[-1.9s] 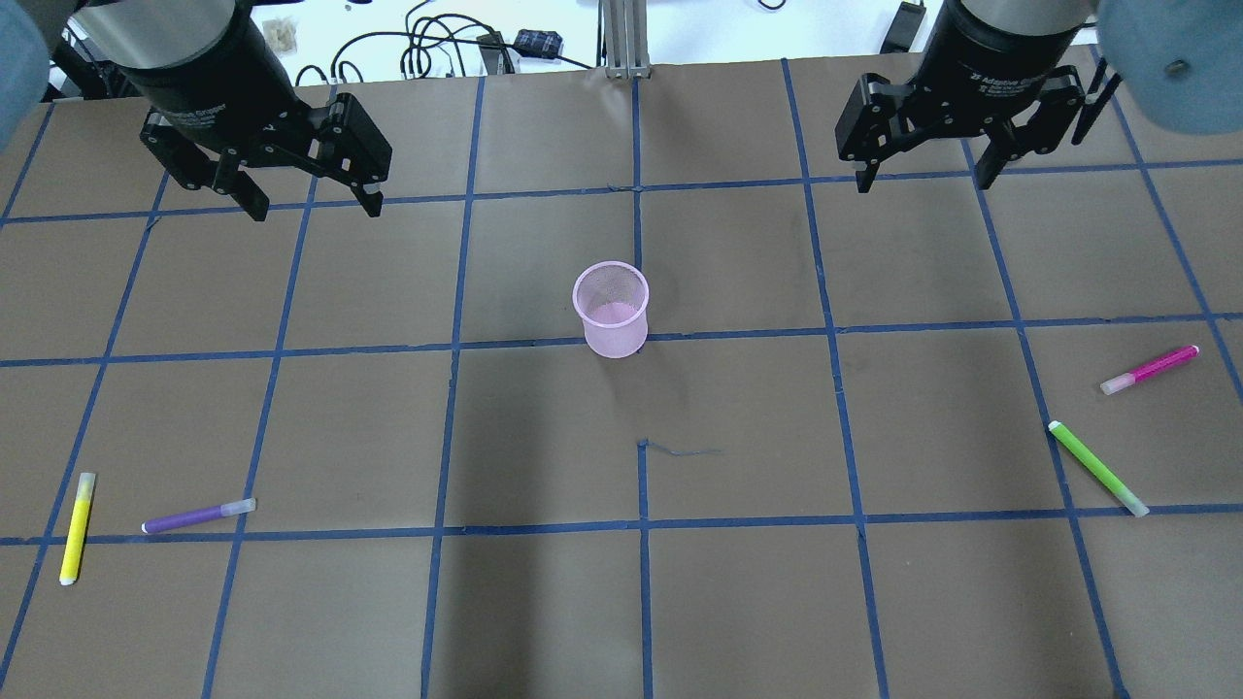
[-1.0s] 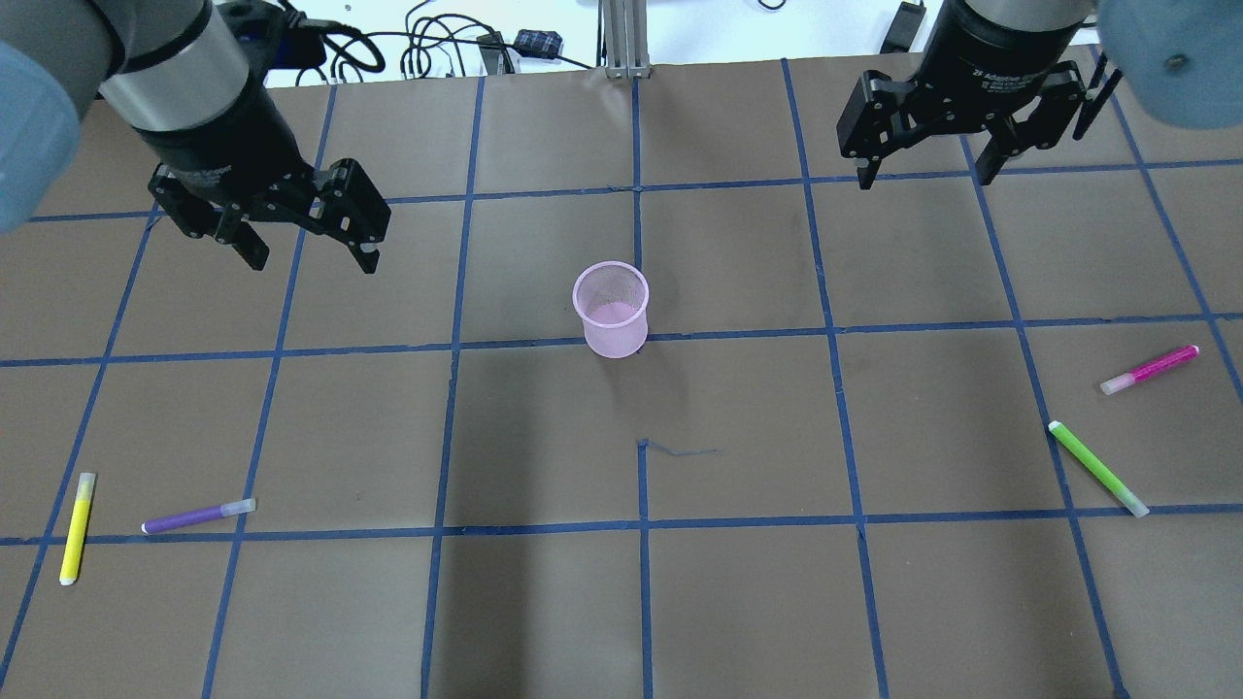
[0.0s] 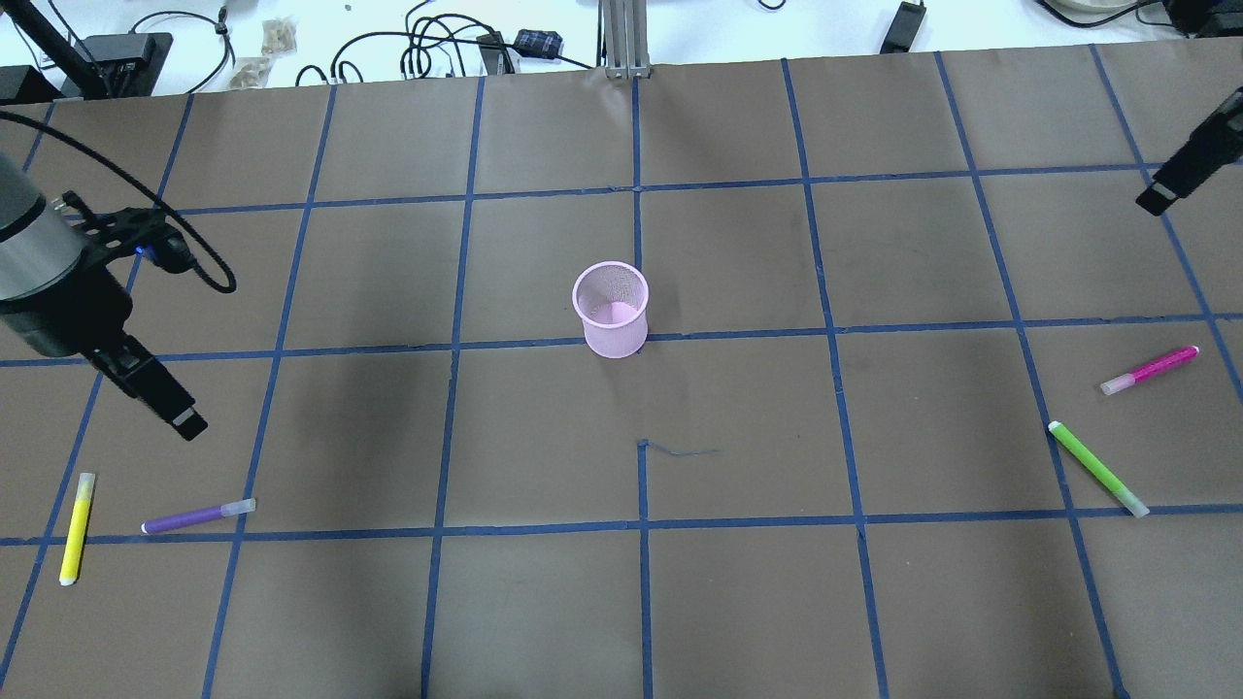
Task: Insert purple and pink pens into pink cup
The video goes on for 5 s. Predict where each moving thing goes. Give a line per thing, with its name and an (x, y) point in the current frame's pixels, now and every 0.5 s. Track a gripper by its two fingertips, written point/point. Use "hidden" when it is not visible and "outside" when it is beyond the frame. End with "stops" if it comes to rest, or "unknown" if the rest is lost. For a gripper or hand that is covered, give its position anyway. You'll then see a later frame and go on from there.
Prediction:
purple pen: (198, 516) (198, 516) (198, 516) (198, 516) (198, 516) (198, 516) (198, 516) (190, 503) (178, 482) (165, 457) (149, 413)
pink pen: (1150, 369) (1150, 369) (1150, 369) (1150, 369) (1150, 369) (1150, 369) (1150, 369) (1158, 342) (1172, 301) (1158, 263) (999, 241)
robot's left gripper: (154, 397)/(200, 433) (125, 452)/(143, 499) (127, 471)/(138, 521) (151, 483)/(157, 536) (165, 497)/(168, 548) (173, 509)/(175, 546) (174, 514)/(176, 538) (173, 515)/(174, 528) (159, 503)/(160, 513) (122, 455)/(123, 465) (96, 406)/(98, 416)
robot's right gripper: (1155, 203)/(1217, 151) (1234, 229)/(1241, 161) outside/(1235, 208) (1228, 327)/(1193, 259) (1218, 365)/(1175, 306) (1206, 378)/(1164, 320) (1192, 373)/(1163, 333) (1181, 357)/(1173, 346) (1223, 312)/(1215, 300) (1185, 237)/(1178, 224) (1012, 206)/(1008, 193)

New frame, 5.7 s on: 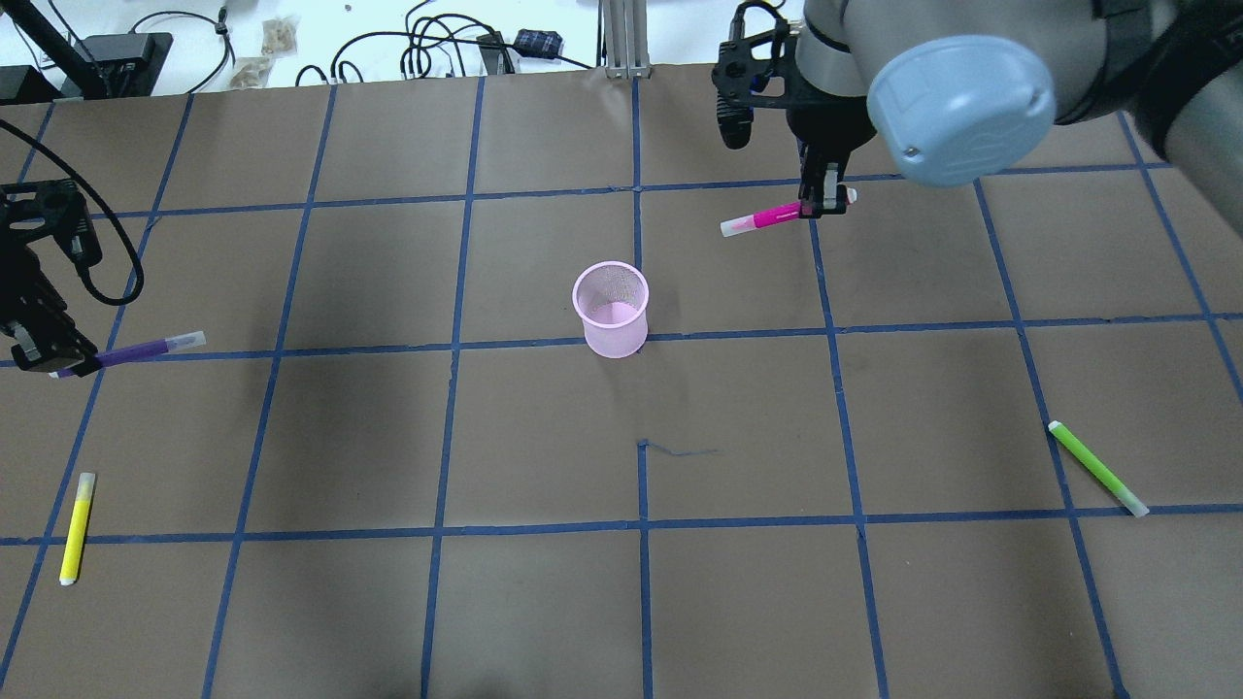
purple pen: (128, 353) (148, 339) (164, 333) (175, 333) (176, 335) (179, 335) (194, 332) (209, 329) (292, 332) (390, 336) (466, 342)
pink pen: (789, 212) (699, 224) (647, 254) (638, 270) (639, 279) (636, 287) (626, 298) (616, 309) stops
robot's left gripper: (90, 359)/(93, 371) (109, 341)/(114, 353) (123, 337)/(127, 349) (137, 335)/(141, 347) (138, 338)/(142, 350) (136, 338)/(140, 350) (137, 338)/(141, 351) (157, 335)/(162, 347) (279, 318)/(288, 331) (370, 328)/(377, 341) (435, 342)/(443, 355)
robot's right gripper: (812, 213)/(812, 199) (715, 225)/(717, 212) (659, 254)/(662, 242) (662, 271)/(665, 259) (662, 275)/(664, 263) (661, 281)/(663, 269) (655, 294)/(664, 247) (658, 236)/(691, 167) (721, 177)/(801, 137) (815, 205)/(911, 185) (818, 201)/(918, 187)

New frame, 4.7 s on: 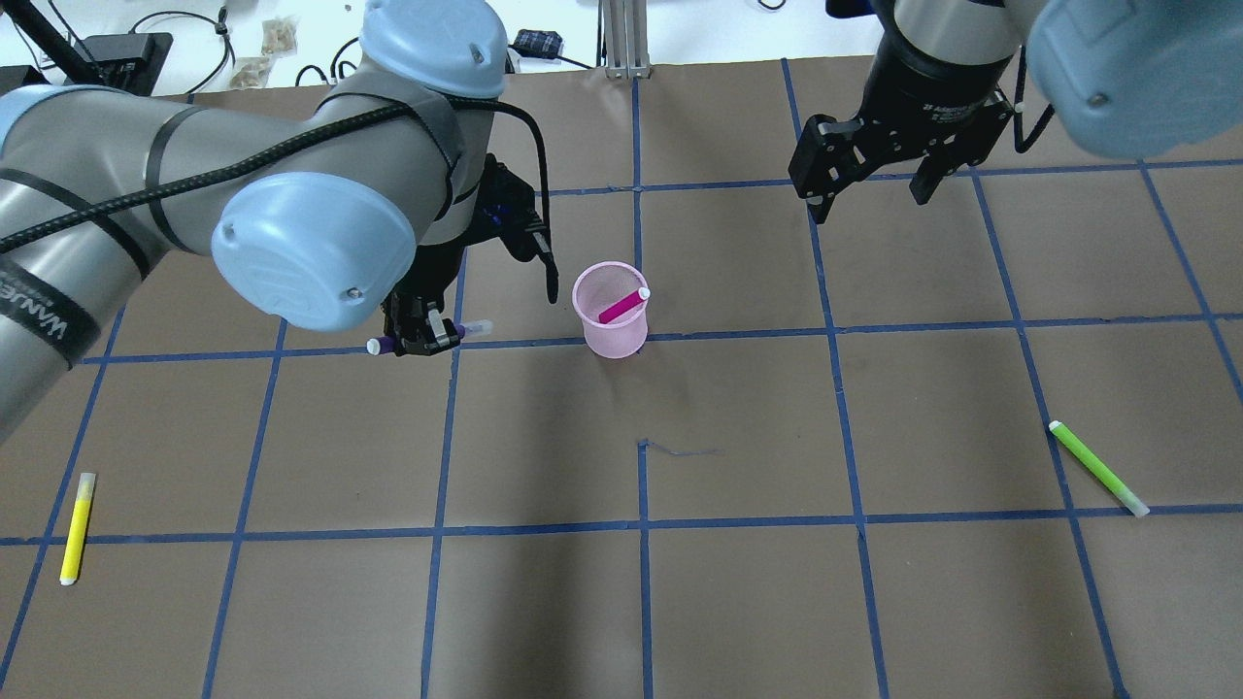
purple pen: (429, 338) (466, 342) hidden hidden hidden hidden hidden hidden (596, 297) (597, 301) (600, 306)
robot's left gripper: (398, 336)/(406, 350) (448, 343)/(455, 356) (471, 338)/(476, 352) (480, 326)/(482, 341) (502, 319)/(501, 336) (514, 297)/(511, 313) (545, 285)/(541, 300) (558, 282)/(554, 297) (572, 281)/(567, 296) (575, 286)/(571, 301) (579, 290)/(574, 310)

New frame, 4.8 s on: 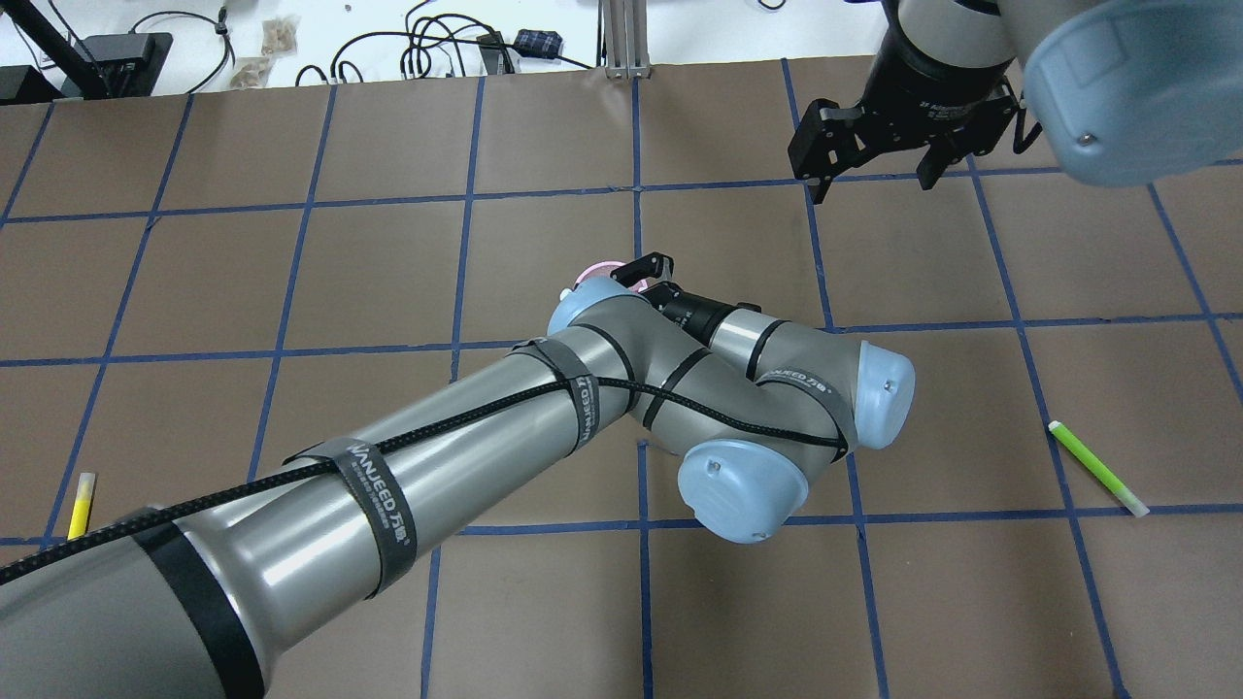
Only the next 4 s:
robot's left gripper: (578, 290)/(574, 305) (585, 278)/(572, 330) (555, 277)/(544, 337) (467, 295)/(461, 357) (342, 318)/(353, 379) (271, 334)/(309, 381) (280, 258)/(341, 295) (282, 224)/(362, 242) (286, 222)/(372, 231)
robot's right gripper: (819, 194)/(920, 181) (818, 194)/(919, 182) (813, 195)/(914, 184) (808, 197)/(908, 186) (781, 194)/(878, 192) (778, 191)/(875, 190) (789, 192)/(886, 189) stops

